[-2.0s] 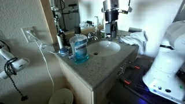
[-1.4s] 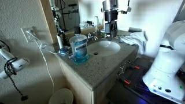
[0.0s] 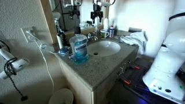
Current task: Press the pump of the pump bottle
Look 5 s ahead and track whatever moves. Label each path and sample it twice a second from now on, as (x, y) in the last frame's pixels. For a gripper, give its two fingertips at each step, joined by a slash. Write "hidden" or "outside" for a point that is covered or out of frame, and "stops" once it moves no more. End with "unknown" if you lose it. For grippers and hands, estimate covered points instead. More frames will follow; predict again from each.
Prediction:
gripper: (100, 23)/(94, 24) (101, 22)/(95, 22) (99, 23)/(92, 23) (98, 22)/(92, 23) (97, 23)/(94, 24) (95, 24)/(95, 24) (96, 24)/(96, 24) stops

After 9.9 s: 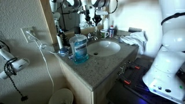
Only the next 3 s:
gripper: (96, 26)/(96, 26) (96, 26)/(96, 26) (96, 26)/(96, 26) (96, 26)/(96, 26) (96, 25)/(96, 25) (97, 25)/(97, 25) (96, 21)/(96, 21)

